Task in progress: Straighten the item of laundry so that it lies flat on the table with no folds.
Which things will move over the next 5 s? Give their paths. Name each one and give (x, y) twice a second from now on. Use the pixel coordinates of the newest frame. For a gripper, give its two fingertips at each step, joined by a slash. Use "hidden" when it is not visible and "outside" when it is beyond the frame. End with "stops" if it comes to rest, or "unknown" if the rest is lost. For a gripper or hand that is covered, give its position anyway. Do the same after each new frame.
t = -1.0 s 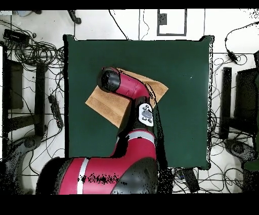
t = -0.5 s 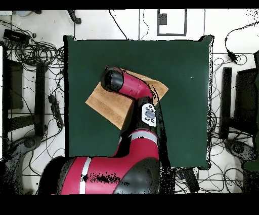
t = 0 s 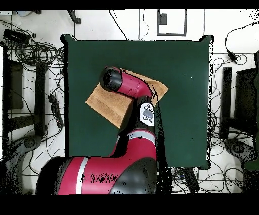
gripper: (118, 71)/(118, 71) (117, 71)/(117, 71) (117, 67)/(117, 67) (115, 63)/(115, 63) (114, 62)/(114, 62) (112, 68)/(112, 68) (112, 75)/(112, 75) (114, 74)/(114, 74) (109, 70)/(115, 73) (109, 70)/(116, 73) (113, 65)/(121, 68)

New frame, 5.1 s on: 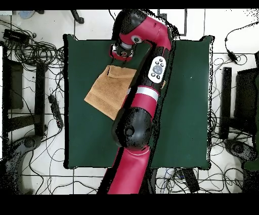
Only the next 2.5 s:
gripper: (114, 64)/(122, 66) (118, 52)/(127, 54) (121, 46)/(131, 48) (114, 56)/(124, 59) (109, 51)/(119, 55) (140, 44)/(149, 50)

